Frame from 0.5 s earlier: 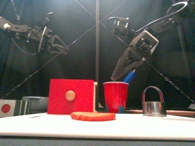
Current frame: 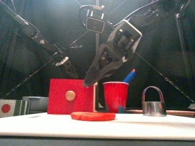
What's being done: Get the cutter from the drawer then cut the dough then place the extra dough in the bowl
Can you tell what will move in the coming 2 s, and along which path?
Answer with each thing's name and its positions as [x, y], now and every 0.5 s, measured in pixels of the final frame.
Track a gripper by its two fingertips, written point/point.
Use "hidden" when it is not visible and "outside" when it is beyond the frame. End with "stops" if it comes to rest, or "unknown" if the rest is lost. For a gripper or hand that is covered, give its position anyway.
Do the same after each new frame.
left gripper: [78, 83]/[76, 84] [82, 91]/[80, 91] stops
right gripper: [84, 86]/[87, 87] [65, 93]/[67, 94] [58, 100]/[60, 101] [65, 99]/[67, 100] [62, 87]/[64, 87]

